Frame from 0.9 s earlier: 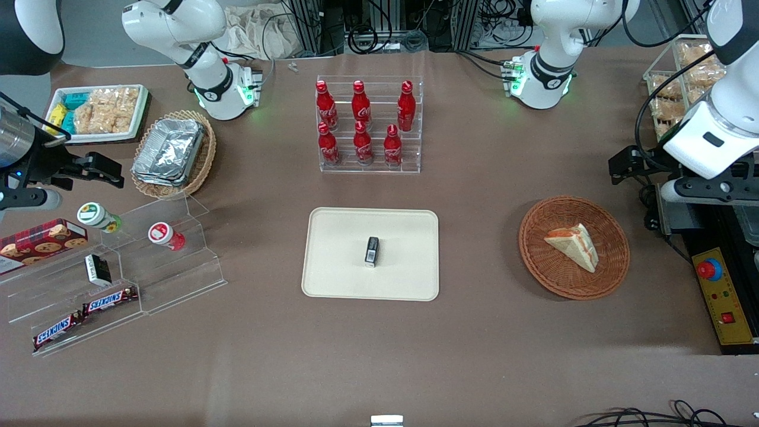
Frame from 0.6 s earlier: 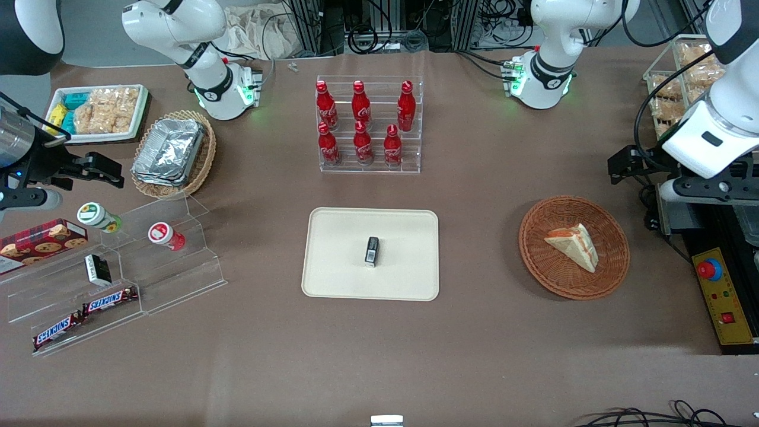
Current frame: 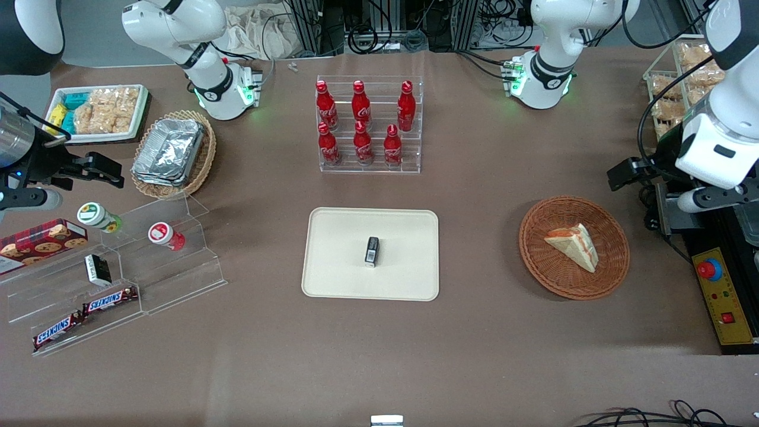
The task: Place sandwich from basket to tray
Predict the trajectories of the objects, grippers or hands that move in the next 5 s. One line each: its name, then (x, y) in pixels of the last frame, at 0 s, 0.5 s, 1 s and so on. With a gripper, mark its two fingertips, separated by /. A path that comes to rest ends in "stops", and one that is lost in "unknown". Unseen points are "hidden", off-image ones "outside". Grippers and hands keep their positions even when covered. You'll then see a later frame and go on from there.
wrapped triangular sandwich: (574, 246) (574, 246) (574, 246) (574, 246) (575, 244) (587, 225) (512, 227) (440, 237) (429, 246) (425, 250) (425, 250)
gripper: (614, 195)/(660, 185) (602, 226)/(635, 206) (575, 242)/(597, 219) (569, 254)/(587, 231) (574, 250)/(582, 241) (581, 222)/(588, 218) (510, 208)/(519, 208) (441, 220)/(448, 222) (422, 240)/(429, 242) (414, 247)/(435, 248) (449, 252)/(487, 249)

